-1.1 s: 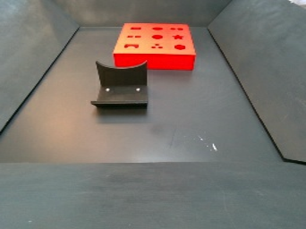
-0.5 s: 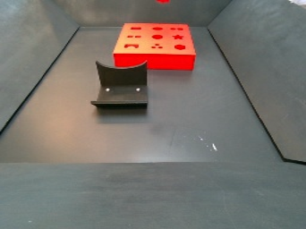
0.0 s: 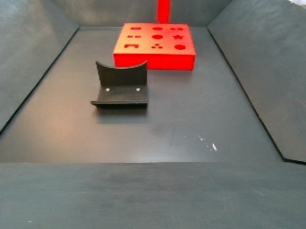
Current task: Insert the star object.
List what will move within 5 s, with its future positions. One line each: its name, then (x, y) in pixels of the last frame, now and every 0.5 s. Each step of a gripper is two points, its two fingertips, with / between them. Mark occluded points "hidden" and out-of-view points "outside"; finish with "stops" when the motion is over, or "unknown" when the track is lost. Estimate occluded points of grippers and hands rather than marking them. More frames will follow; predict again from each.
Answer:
red star-shaped peg: (164, 9) (171, 12) (179, 13) (179, 15) (180, 17) (181, 19) (181, 20) (181, 20) (181, 20) (178, 20) (178, 20)
robot gripper: outside (168, 0)/(178, 3) (177, 0)/(187, 5) (177, 1)/(186, 7) (178, 3)/(187, 9) (180, 5)/(189, 11) (180, 6)/(189, 12) (179, 6)/(188, 12) (179, 6)/(188, 12) (177, 6)/(186, 12) (177, 6)/(186, 12)

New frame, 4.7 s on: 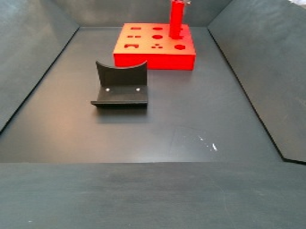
red star-shaped peg: (176, 20) (179, 20) (180, 15) (184, 19) (182, 20) (180, 21) (181, 20) (182, 21) (179, 26) (175, 32) (171, 36)
red block with shaped holes: (154, 47) (157, 47) (157, 47) (157, 47) (157, 47) (157, 47) (157, 47) (157, 47) (155, 47) (151, 47) (148, 46)
robot gripper: (175, 6)/(184, 12) (178, 6)/(187, 12) (179, 1)/(189, 8) (183, 4)/(192, 11) (180, 5)/(189, 12) (179, 6)/(188, 13) (180, 6)/(189, 13) (181, 6)/(190, 13) (178, 11)/(187, 18) (173, 18)/(182, 25) (170, 22)/(178, 29)

